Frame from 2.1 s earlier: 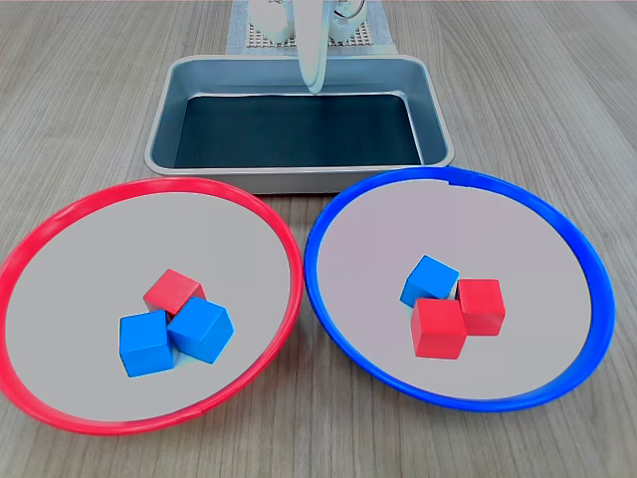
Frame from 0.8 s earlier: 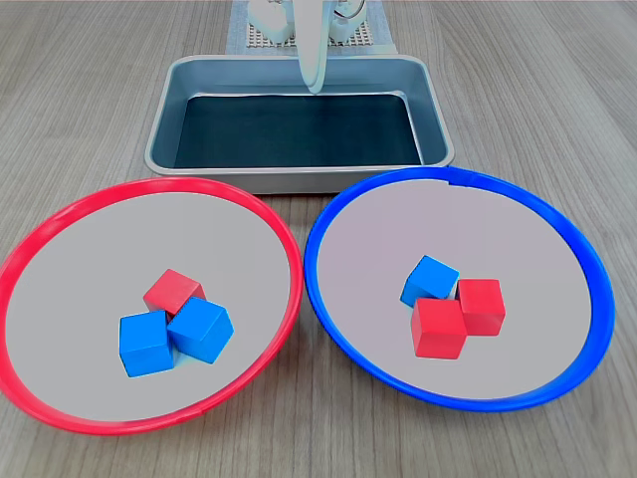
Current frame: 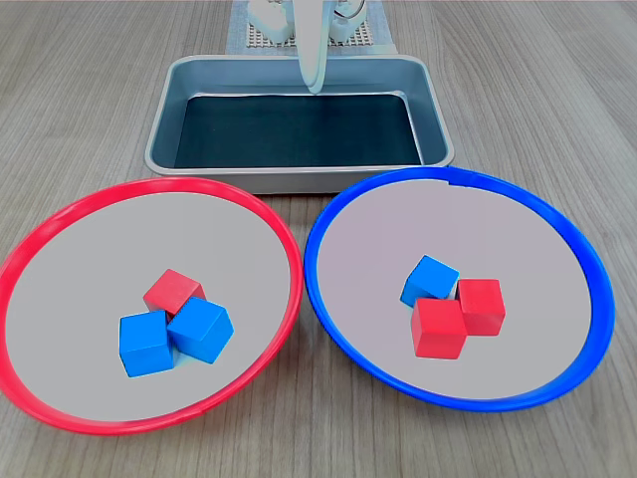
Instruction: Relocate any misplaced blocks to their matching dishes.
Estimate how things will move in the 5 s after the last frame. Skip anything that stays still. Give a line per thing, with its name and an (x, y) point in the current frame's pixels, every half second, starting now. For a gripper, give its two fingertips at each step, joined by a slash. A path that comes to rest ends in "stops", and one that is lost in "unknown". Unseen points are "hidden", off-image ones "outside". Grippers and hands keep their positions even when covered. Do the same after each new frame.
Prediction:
white robot gripper: (315, 93)/(310, 85) (315, 98)/(310, 91) outside outside (161, 210)/(118, 238) (199, 231)/(145, 273) (207, 251)/(147, 310) (216, 275)/(157, 335) (224, 300)/(166, 359) (221, 303)/(165, 367) (219, 303)/(176, 358)

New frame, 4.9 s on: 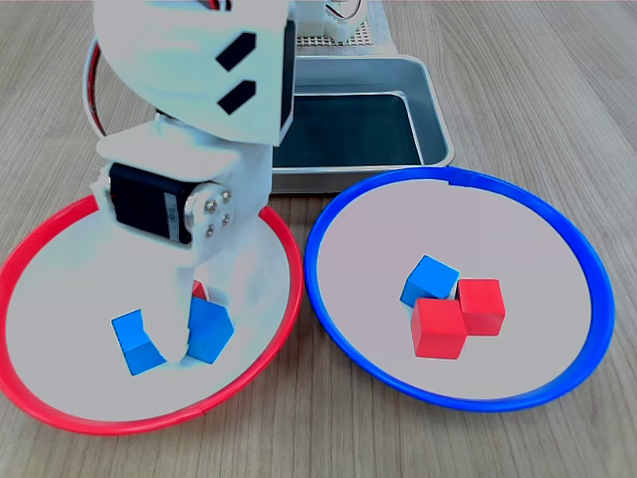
blue cube: (201, 330) (206, 320) (272, 271) (337, 223) (384, 234) (425, 260) (459, 281) stops
blue cube: (429, 285) (429, 285) (429, 285) (429, 285) (425, 287) (420, 290) stops
red cube: (481, 307) (481, 307) (481, 307) (481, 307) (481, 312) (481, 318) stops
white robot gripper: (219, 303)/(174, 361) (221, 302)/(181, 350) (283, 260)/(251, 302) (344, 218)/(321, 254) (380, 211)/(389, 244) (409, 213)/(457, 244) (426, 220)/(507, 248) (394, 248)/(489, 272) (449, 263)/(558, 277) (440, 293)/(544, 294) (439, 348)/(544, 343)

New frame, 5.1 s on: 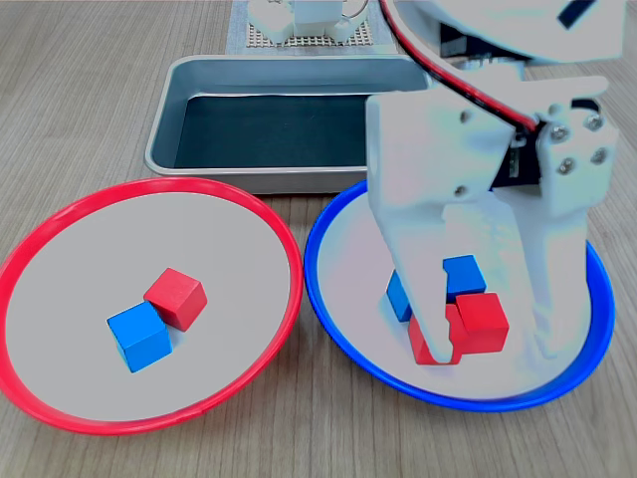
blue cube: (459, 281) (459, 281) (459, 280) (458, 278) (457, 270) stops
blue cube: (416, 292) (416, 292) (416, 291) (414, 286) (408, 267) (404, 260) stops
red cube: (482, 323) (482, 323) (482, 323) (482, 323) (482, 322) (473, 315) (419, 283) (365, 251) (314, 231) (274, 263) (234, 295)
red cube: (438, 335) (438, 335) (436, 332) (431, 323) (424, 302) (421, 295) stops
white robot gripper: (443, 361)/(549, 356) (462, 358)/(555, 354) (457, 358)/(539, 356) (454, 363)/(535, 359) (454, 341)/(533, 339) (444, 328)/(517, 327) (392, 292)/(457, 298) (340, 255)/(397, 269) (291, 228)/(343, 250) (255, 238)/(309, 267) (219, 247)/(276, 285)

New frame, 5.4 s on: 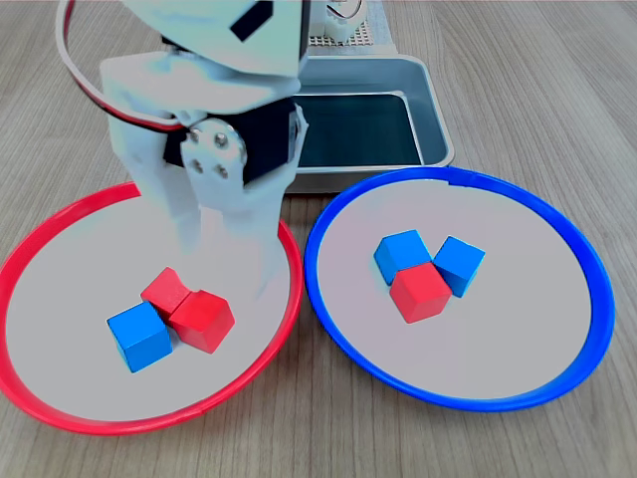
red cube: (171, 297) (171, 297) (171, 297) (171, 297) (171, 296) (182, 289) stops
blue cube: (458, 266) (458, 266) (458, 266) (458, 266) (458, 266) (458, 266) (458, 266) (458, 266) (461, 259) (452, 250) (450, 259)
blue cube: (139, 337) (139, 337) (139, 337) (139, 337) (135, 330) (196, 260) (408, 253) (476, 275) (497, 291) (485, 306) (478, 308)
white robot gripper: (190, 255)/(249, 300) (144, 284)/(177, 315) (121, 290)/(146, 332) (125, 305)/(159, 357) (125, 308)/(152, 361) (187, 245)/(217, 293) (380, 239)/(441, 284) (443, 267)/(506, 302) (467, 285)/(527, 317) (468, 277)/(533, 307) (428, 280)/(495, 304)

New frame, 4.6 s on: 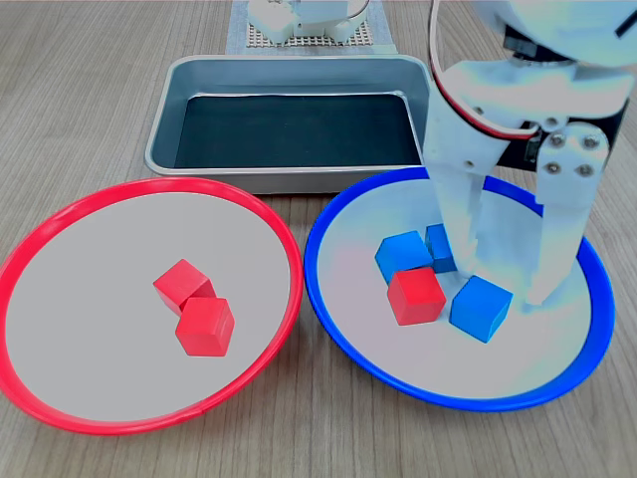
blue cube: (481, 309) (478, 308) (478, 308) (478, 306) (479, 302) (486, 294) (493, 284) (500, 274) stops
red cube: (416, 296) (416, 296) (416, 296) (416, 296) (416, 296) (415, 297) (414, 298) (412, 299) (422, 297) (350, 293) (221, 285)
white robot gripper: (467, 274)/(533, 304) (418, 285)/(488, 307) (390, 313)/(469, 323) (390, 330)/(472, 329) (391, 325)/(474, 323) (390, 321)/(465, 320) (388, 318)/(453, 318) (386, 314)/(442, 316) (394, 310)/(449, 317) (330, 298)/(369, 316) (214, 281)/(227, 313)

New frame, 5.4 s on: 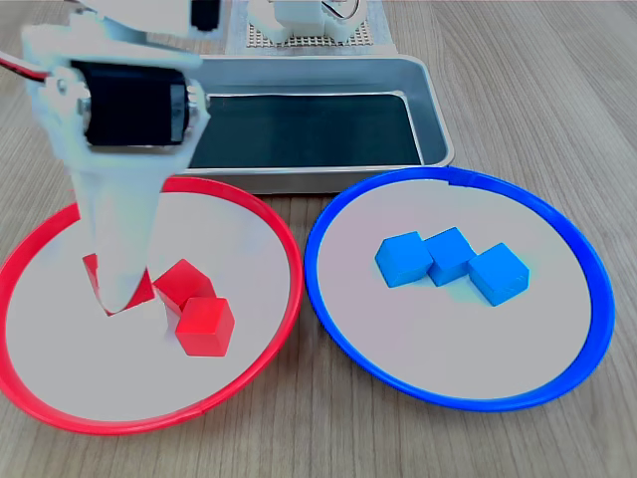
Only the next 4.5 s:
red cube: (118, 280) (121, 302) (151, 335) stops
white robot gripper: (121, 268)/(113, 311) (123, 285)/(117, 335) (117, 284)/(116, 349) (157, 199)/(171, 217) (282, 93)/(297, 87) (337, 54)/(346, 38) (345, 28)/(351, 10) (331, 50)/(331, 37) (320, 91)/(318, 82) (317, 91)/(314, 82)

